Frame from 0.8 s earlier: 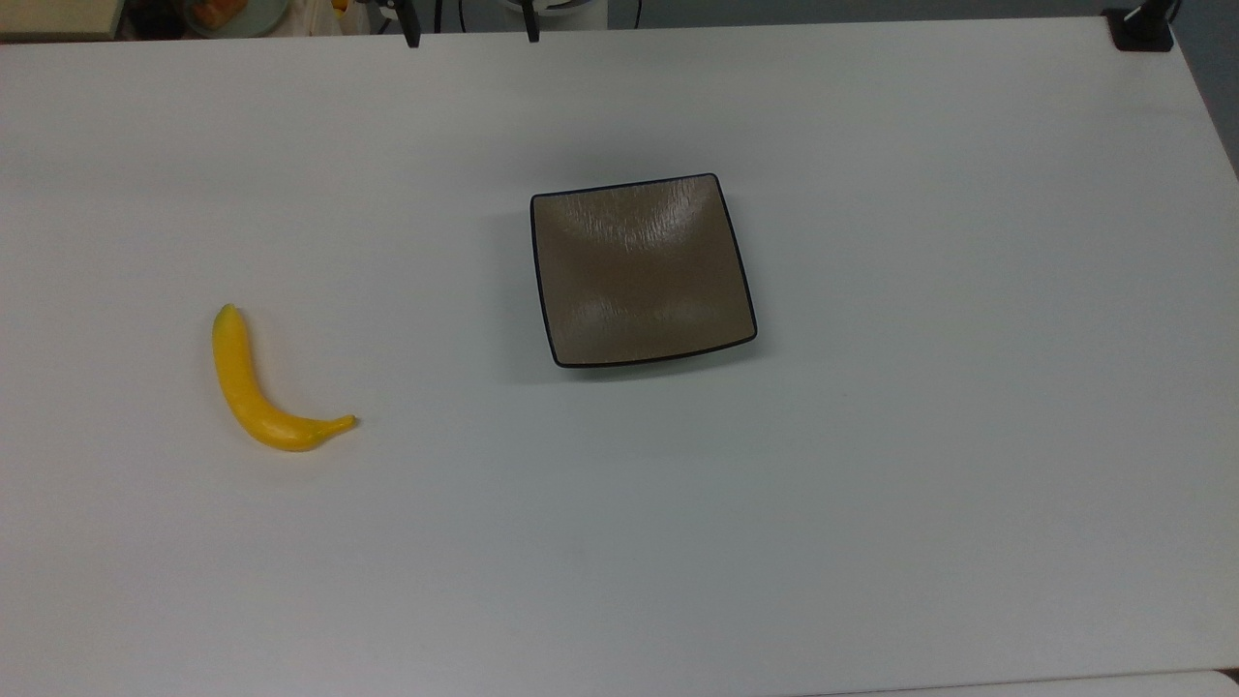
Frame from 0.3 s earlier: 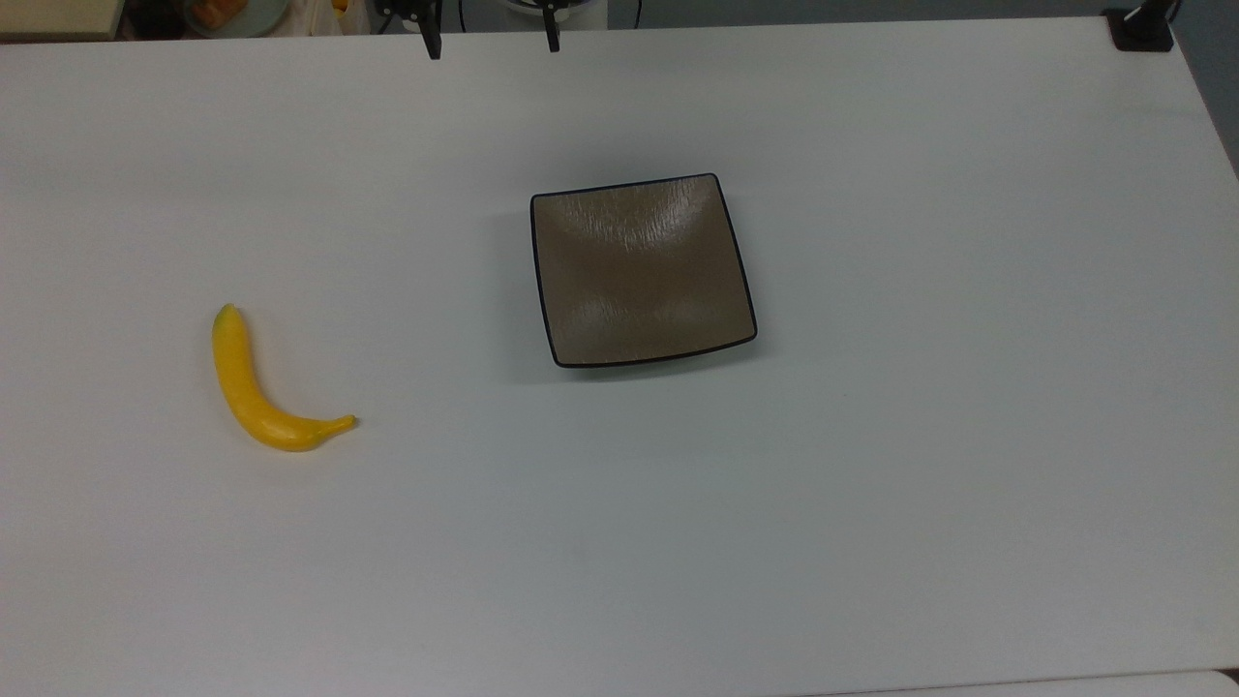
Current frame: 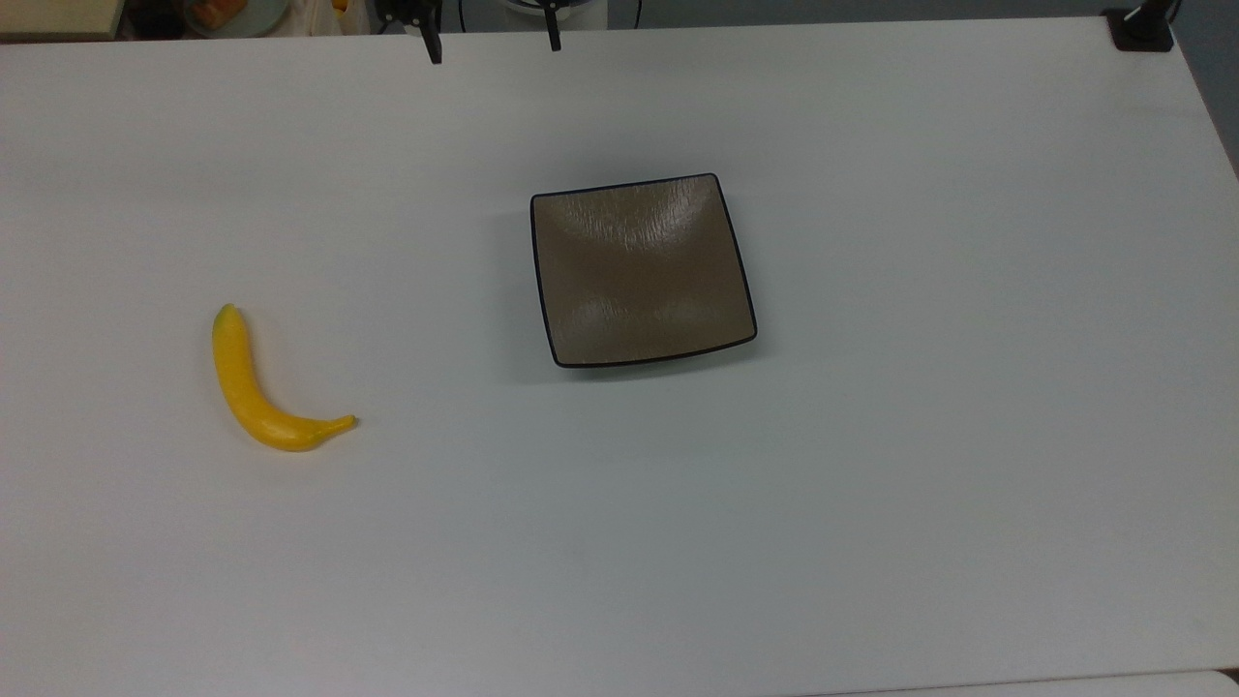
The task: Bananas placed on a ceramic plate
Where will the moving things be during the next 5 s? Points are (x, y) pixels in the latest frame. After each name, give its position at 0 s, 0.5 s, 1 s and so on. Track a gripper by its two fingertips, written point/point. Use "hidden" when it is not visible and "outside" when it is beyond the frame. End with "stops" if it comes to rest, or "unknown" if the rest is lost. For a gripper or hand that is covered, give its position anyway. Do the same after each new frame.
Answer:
yellow banana: (259, 401) (259, 401) (259, 401) (259, 401) (259, 401) (259, 401) (259, 401) (259, 401) (262, 401) (267, 398) (285, 303)
gripper: (442, 61)/(549, 47) (432, 87)/(525, 43) (397, 95)/(493, 50) (304, 151)/(405, 109) (254, 245)/(347, 201) (203, 304)/(295, 264) (160, 364)/(255, 331) (191, 408)/(279, 377) (232, 411)/(292, 388) (245, 407)/(274, 396) (236, 342)/(268, 329)

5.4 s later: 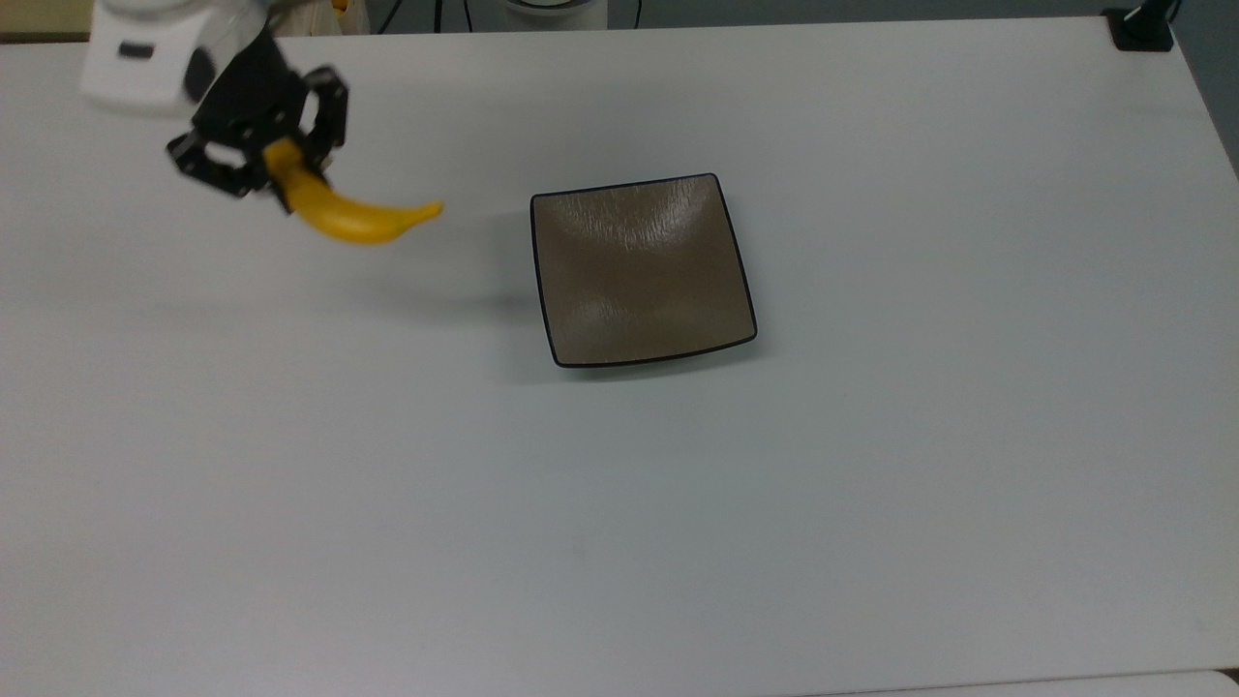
yellow banana: (321, 197) (457, 129) (554, 145) (594, 195) (618, 238) (619, 264) (602, 268) stops
gripper: (292, 207)/(325, 191) (440, 137)/(466, 115) (532, 157)/(553, 134) (562, 211)/(583, 191) (584, 246)/(605, 228) (582, 260)/(619, 228) (564, 264)/(629, 208) (530, 191)/(620, 159) (442, 25)/(546, 27) outside (413, 34)/(522, 34)

